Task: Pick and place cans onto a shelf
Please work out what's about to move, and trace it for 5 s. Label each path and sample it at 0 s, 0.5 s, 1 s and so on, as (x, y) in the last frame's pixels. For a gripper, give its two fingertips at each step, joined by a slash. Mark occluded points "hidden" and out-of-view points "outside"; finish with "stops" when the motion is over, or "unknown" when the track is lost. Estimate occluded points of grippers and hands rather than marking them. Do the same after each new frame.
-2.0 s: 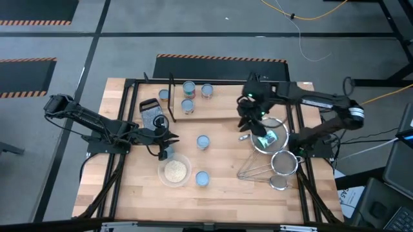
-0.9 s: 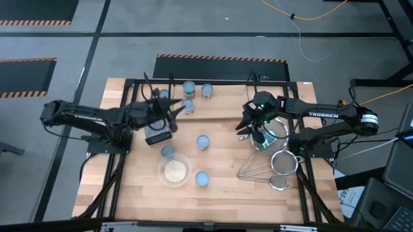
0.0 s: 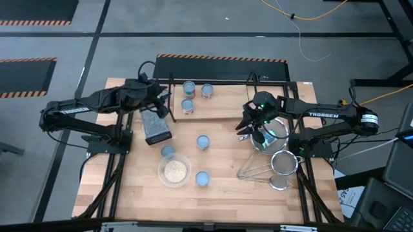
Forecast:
robot's left gripper: (168, 87)/(171, 92) (166, 131)/(168, 136) (160, 153)/(160, 158) (163, 155)/(161, 160) (160, 149)/(158, 154) (164, 152)/(162, 157) (165, 154)/(163, 158) (164, 156)/(164, 156) (164, 156)/(164, 156) (167, 157)/(167, 157) (178, 149)/(178, 149)

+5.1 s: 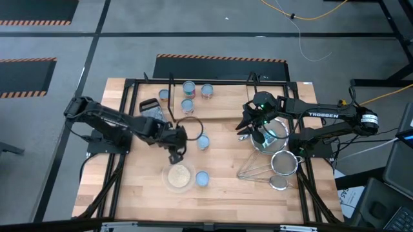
robot's left gripper: (180, 146)/(180, 146) (189, 137)/(189, 137) (189, 135)/(189, 135) (189, 136)/(190, 137) (190, 136)/(192, 138) (193, 135)/(195, 138) (184, 137)/(183, 141) (182, 136)/(181, 139) (184, 136)/(183, 139) stops

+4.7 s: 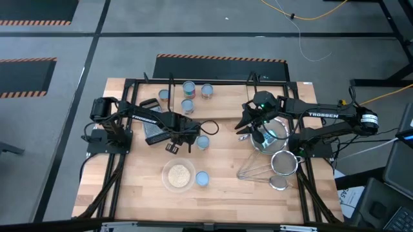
robot's left gripper: (183, 137)/(182, 140) (185, 137)/(183, 140) (185, 139)/(185, 140) (190, 139)/(190, 139) (190, 135)/(191, 135) (191, 133)/(192, 135) (191, 132)/(193, 135) (179, 123)/(180, 127) (175, 139)/(176, 143) stops
robot's right gripper: (236, 134)/(235, 129) (236, 134)/(235, 129) (236, 133)/(235, 129) (236, 133)/(235, 129) (236, 133)/(235, 129) (236, 133)/(235, 129) (236, 133)/(235, 129) (232, 130)/(231, 125) (221, 120)/(220, 115) (194, 124)/(193, 119) (184, 135)/(184, 131)

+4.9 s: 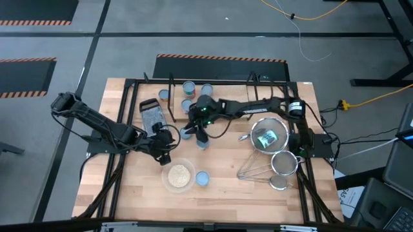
can with blue-grey lid: (186, 133) (186, 133) (186, 133) (187, 133) (188, 133) (189, 132) (191, 131) (193, 130) (201, 124) (210, 114) (208, 107)
robot's right gripper: (185, 134)/(184, 130) (185, 139)/(184, 135) (190, 140)/(189, 136) (190, 140)/(189, 136) (190, 138)/(189, 134) (190, 136)/(189, 135) (190, 140)/(189, 139) (191, 136)/(191, 135) (203, 131)/(203, 130) (214, 118)/(214, 117) (208, 112)/(207, 111)

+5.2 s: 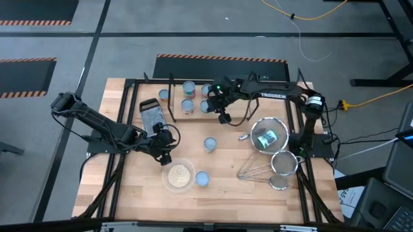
robot's left gripper: (177, 141)/(178, 145) (177, 141)/(178, 145) (177, 141)/(178, 145) (177, 141)/(178, 145) (177, 141)/(178, 145) (189, 136)/(189, 140) (184, 108)/(185, 112) (167, 82)/(170, 85) (153, 71)/(156, 73) (156, 81)/(159, 81) (158, 92)/(161, 93)
robot's right gripper: (208, 112)/(207, 111) (208, 110)/(208, 109) (207, 112)/(207, 111) (207, 112)/(207, 111) (208, 113)/(207, 110) (213, 111)/(212, 108) (229, 113)/(227, 110) (235, 123)/(234, 120) (235, 128)/(234, 125) stops

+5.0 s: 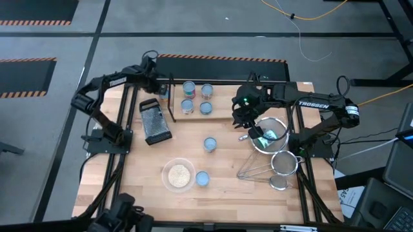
can with orange label: (164, 95) (164, 94) (163, 93) (163, 92) (160, 85) (157, 81) (165, 100) (177, 122) (189, 140) (190, 147) (189, 147)
robot's left gripper: (158, 92)/(161, 93) (159, 95)/(161, 96) (159, 95)/(160, 96) (159, 94)/(159, 94) (156, 83)/(156, 83) (151, 75)/(151, 75) (161, 94)/(161, 94) (177, 117)/(177, 117) (189, 134)/(189, 134) (190, 140)/(190, 141) (189, 141)/(189, 142)

